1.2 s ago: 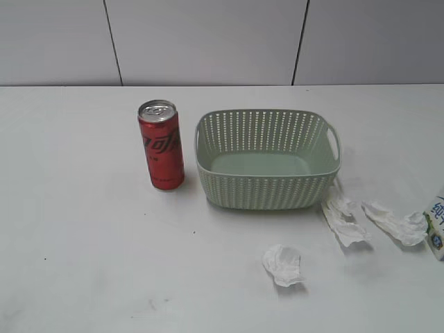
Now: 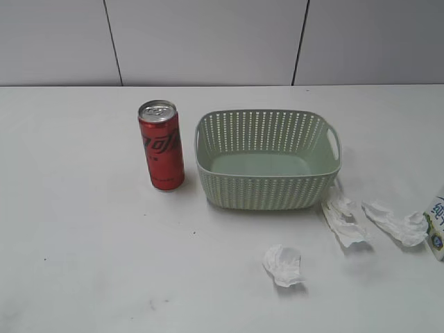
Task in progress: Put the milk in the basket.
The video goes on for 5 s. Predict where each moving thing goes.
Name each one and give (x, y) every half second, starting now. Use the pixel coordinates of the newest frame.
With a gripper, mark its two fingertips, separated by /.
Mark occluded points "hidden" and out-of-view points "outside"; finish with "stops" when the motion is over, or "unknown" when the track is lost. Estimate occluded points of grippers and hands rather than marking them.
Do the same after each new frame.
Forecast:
white and blue milk carton: (437, 225) (437, 225) (437, 225) (438, 226) (442, 234) (436, 122) (312, 66) (260, 90) (245, 127) (235, 150) (234, 149)
robot's right gripper: outside outside outside outside outside outside (318, 24)/(342, 17) (234, 101)/(254, 92) (232, 139)/(250, 129) (228, 143)/(260, 126) (302, 60)/(339, 49)

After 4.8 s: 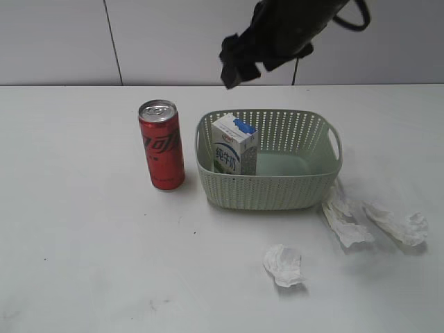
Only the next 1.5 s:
robot's right gripper: (233, 79)/(268, 64) (379, 79)/(419, 73) (434, 106)/outside outside

